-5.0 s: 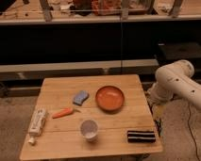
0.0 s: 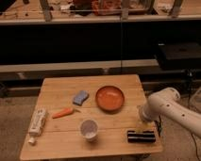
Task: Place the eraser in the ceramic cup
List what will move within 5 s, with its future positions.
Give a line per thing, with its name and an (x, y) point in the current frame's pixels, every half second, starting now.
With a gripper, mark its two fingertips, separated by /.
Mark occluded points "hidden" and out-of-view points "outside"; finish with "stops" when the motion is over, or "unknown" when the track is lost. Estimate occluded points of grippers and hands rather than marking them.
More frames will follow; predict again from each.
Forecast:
robot's right gripper: (137, 129)/(138, 107) (135, 130)/(137, 109) (134, 131)/(137, 110) (134, 132)/(137, 111) (134, 133)/(137, 112) (133, 133)/(137, 113) (136, 135)/(138, 114) (140, 139)/(139, 117) (142, 141)/(139, 119) (142, 143)/(138, 121) (142, 144)/(138, 122)

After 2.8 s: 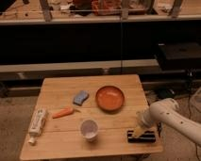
robot's right gripper: (134, 133)/(137, 113) (138, 137)/(138, 116) (141, 140)/(139, 118) (142, 142)/(138, 120) (142, 144)/(138, 122) (142, 144)/(138, 122) (142, 143)/(137, 122) (142, 143)/(137, 122) (141, 142)/(137, 121) stops

